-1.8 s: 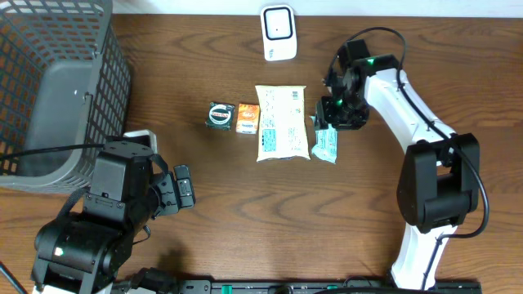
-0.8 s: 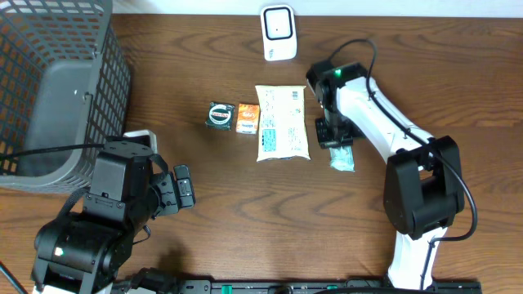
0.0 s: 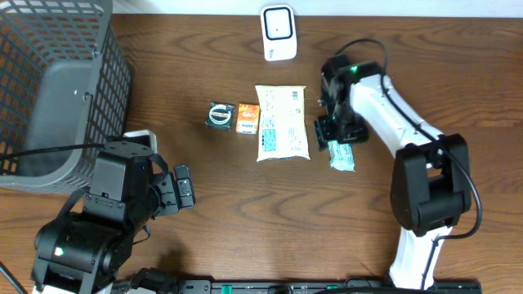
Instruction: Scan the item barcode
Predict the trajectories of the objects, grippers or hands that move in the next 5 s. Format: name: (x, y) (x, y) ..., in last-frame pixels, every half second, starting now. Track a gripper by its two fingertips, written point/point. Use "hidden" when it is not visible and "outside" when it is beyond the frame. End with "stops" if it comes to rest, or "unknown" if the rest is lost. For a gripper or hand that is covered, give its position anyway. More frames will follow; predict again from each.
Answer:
light teal soft pouch: (341, 149) (333, 157) (320, 146) (331, 155) (339, 158) (339, 158) (340, 161) (341, 162) (345, 163) (350, 163) (332, 158)
robot's right gripper: (321, 149)/(346, 146) (333, 162)/(333, 162) (316, 148)/(316, 148) (348, 158)/(359, 163) (345, 146)/(360, 148) (321, 164)/(338, 161) (323, 168)/(340, 163) (326, 167)/(342, 163) (330, 163)/(345, 159) (344, 161)/(344, 161) (320, 147)/(320, 147)

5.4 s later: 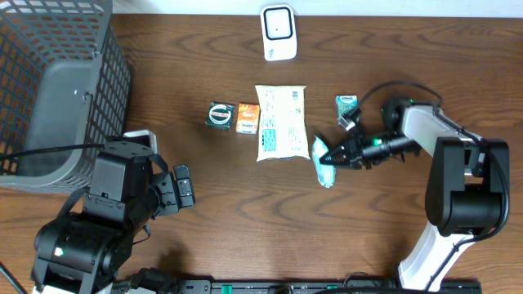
light teal soft pouch: (324, 162) (354, 161) (355, 159) (355, 159) (355, 159) (355, 159) (355, 159) (355, 159) (355, 159) (360, 164) (329, 151)
robot's right gripper: (323, 162)/(324, 162) (357, 158)/(362, 161) (367, 154)/(383, 160) (353, 149)/(382, 159) (344, 155)/(372, 167) (346, 151)/(372, 164) (348, 160)/(366, 170) (343, 154)/(374, 155) (329, 163)/(356, 159) (351, 166)/(361, 165) (332, 160)/(332, 160)

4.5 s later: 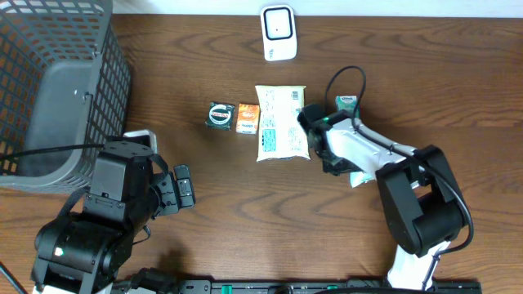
light teal soft pouch: (360, 164) (329, 151) (323, 156) (336, 168) (340, 168) (340, 171) (321, 148) (293, 106) hidden hidden hidden
robot's right gripper: (351, 166)/(361, 165) (332, 160)/(332, 160) (316, 157)/(316, 157) (349, 170)/(356, 177) (353, 156)/(371, 167) (338, 175)/(339, 175) (339, 157)/(339, 157) (294, 113)/(295, 112) (282, 95)/(282, 95) (319, 76)/(319, 76) (368, 120)/(368, 120)

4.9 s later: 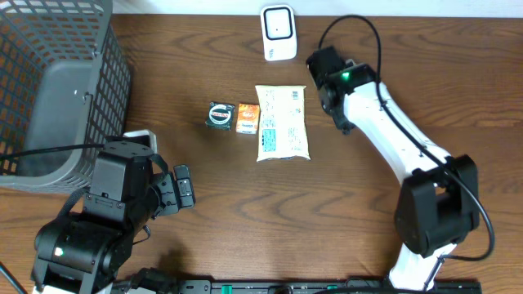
light teal soft pouch: hidden hidden (354, 158) (354, 158) (354, 158) (342, 148) (310, 69) (290, 25) (329, 38) (414, 63) (449, 87)
robot's right gripper: (366, 112)/(367, 112) (369, 150)/(374, 148) (332, 160)/(346, 155) (345, 140)/(373, 132) (346, 156)/(362, 154) (341, 144)/(342, 144) (304, 41)/(305, 41) (288, 32)/(289, 32) (307, 28)/(308, 28) (432, 62)/(442, 65) (394, 74)/(415, 82)

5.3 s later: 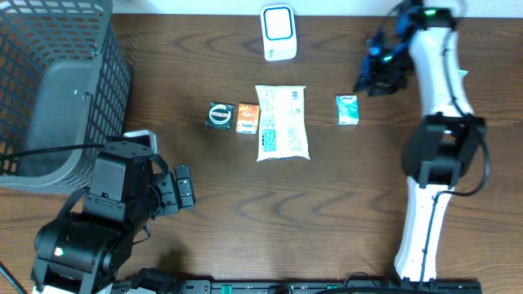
small teal tissue pack: (347, 109) (347, 109) (332, 111) (317, 114) (320, 118) (333, 126) (328, 129) (327, 130) (328, 130) (329, 131) (333, 131)
robot's right gripper: (352, 92)/(364, 95) (339, 109)/(351, 110) (361, 114)/(361, 114) (319, 113)/(319, 113) (319, 120)/(319, 120) (342, 126)/(350, 130) (332, 128)/(338, 131) (332, 123)/(342, 124) (316, 132)/(331, 129) (333, 134)/(333, 134) (320, 126)/(320, 126)

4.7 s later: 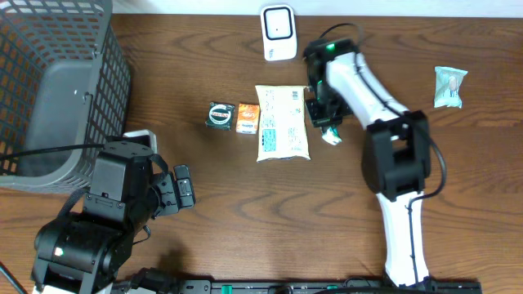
small teal tissue pack: (329, 131) (336, 132) (342, 133) (339, 129) (330, 122) (321, 114) (313, 105) (299, 74) (288, 47) hidden hidden
robot's right gripper: (326, 130)/(326, 130) (329, 133)/(331, 134) (359, 121)/(367, 129) (339, 134)/(345, 136) (329, 130)/(329, 130) (328, 109)/(328, 109) (320, 104)/(320, 104) (300, 78)/(300, 78) (292, 13)/(292, 13) (294, 19)/(294, 19) (358, 46)/(358, 46)

